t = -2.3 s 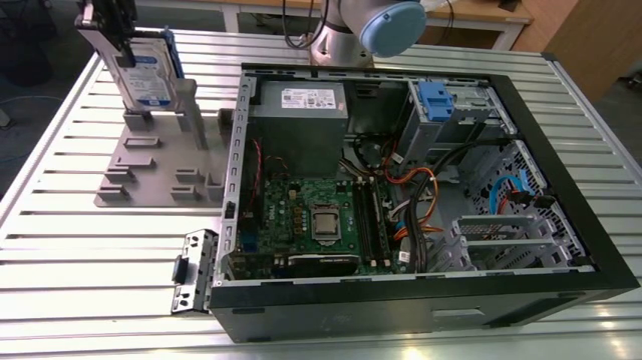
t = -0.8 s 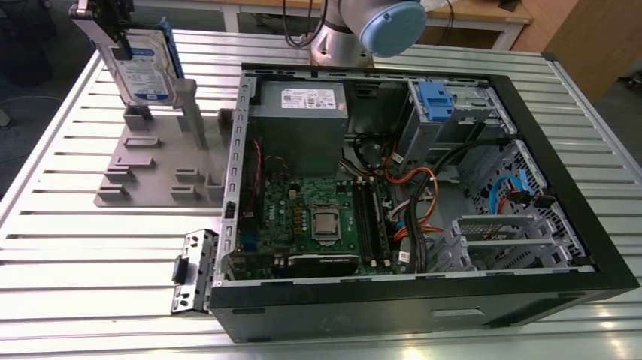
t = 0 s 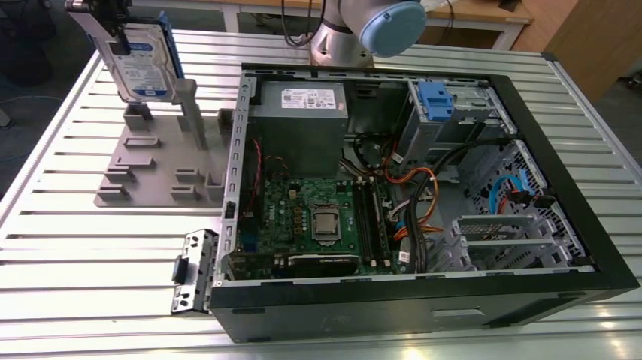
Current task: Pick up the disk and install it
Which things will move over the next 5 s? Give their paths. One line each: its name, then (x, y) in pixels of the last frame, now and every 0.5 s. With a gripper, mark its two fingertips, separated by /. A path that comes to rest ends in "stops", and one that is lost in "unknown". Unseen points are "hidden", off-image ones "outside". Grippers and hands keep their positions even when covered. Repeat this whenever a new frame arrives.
hard disk in blue caddy: (141, 61) (140, 58) (139, 56) (138, 53) (137, 51) (136, 48) (135, 46) (134, 43) (133, 40) (131, 38) (130, 35)
gripper: (130, 44)/(125, 55) (129, 41)/(124, 51) (128, 38)/(122, 48) (126, 34)/(121, 45) (125, 31)/(119, 42) (124, 28)/(118, 39) (123, 26)/(117, 36) (121, 23)/(115, 33) (120, 20)/(114, 30) (119, 17)/(113, 27) (118, 14)/(112, 24)

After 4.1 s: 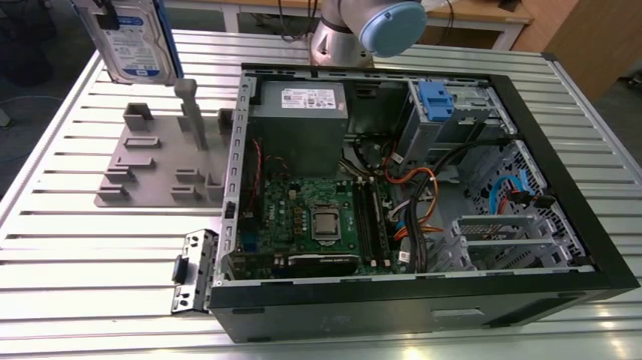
hard disk in blue caddy: (132, 40) (131, 37) (130, 35) (129, 31) (127, 27) (125, 22) (122, 17) (120, 12) (117, 8) (114, 3) (112, 0)
gripper: (120, 19)/(114, 30) (119, 16)/(113, 27) (117, 13)/(111, 24) (116, 10)/(110, 20) (114, 4)/(107, 14) outside/(105, 9) outside/(101, 1) outside outside outside outside

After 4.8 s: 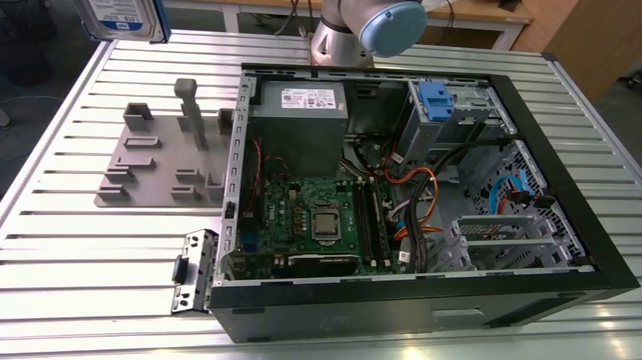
hard disk in blue caddy: (112, 0) (113, 0) (113, 0) (113, 0) (116, 0) (123, 0) (129, 0) (136, 0) (142, 0) (149, 0) (156, 0)

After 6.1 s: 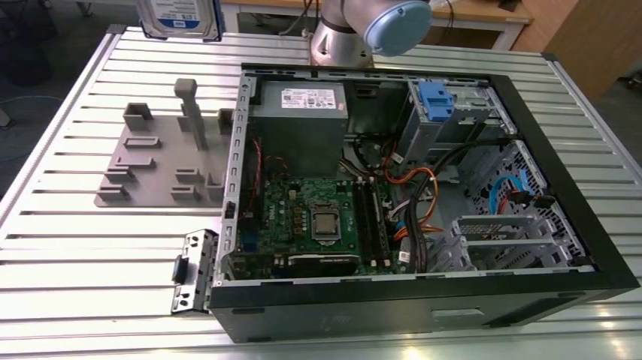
hard disk in blue caddy: (172, 0) (179, 0) (186, 0) (193, 0) (199, 0) (205, 0) (212, 0) (219, 0) (225, 0) (231, 0) (238, 0)

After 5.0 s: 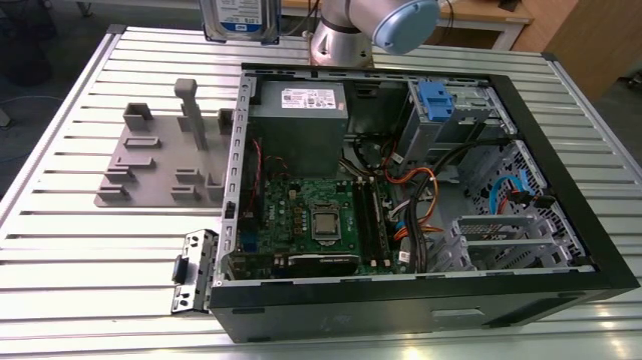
hard disk in blue caddy: (238, 0) (244, 0) (250, 0) (257, 0) (264, 0) (271, 0) (278, 0) (280, 1) (282, 3) stops

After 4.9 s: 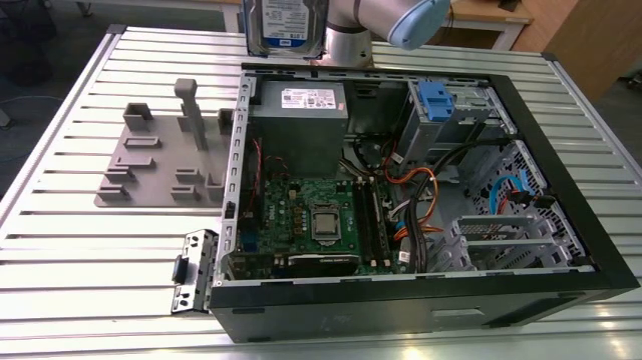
hard disk in blue caddy: (285, 5) (286, 8) (287, 10) (288, 13) (289, 15) (290, 16) (291, 18) (291, 19) stops
gripper: outside outside outside outside outside outside/(275, 1) outside/(276, 2) outside/(277, 4) outside/(278, 6) stops

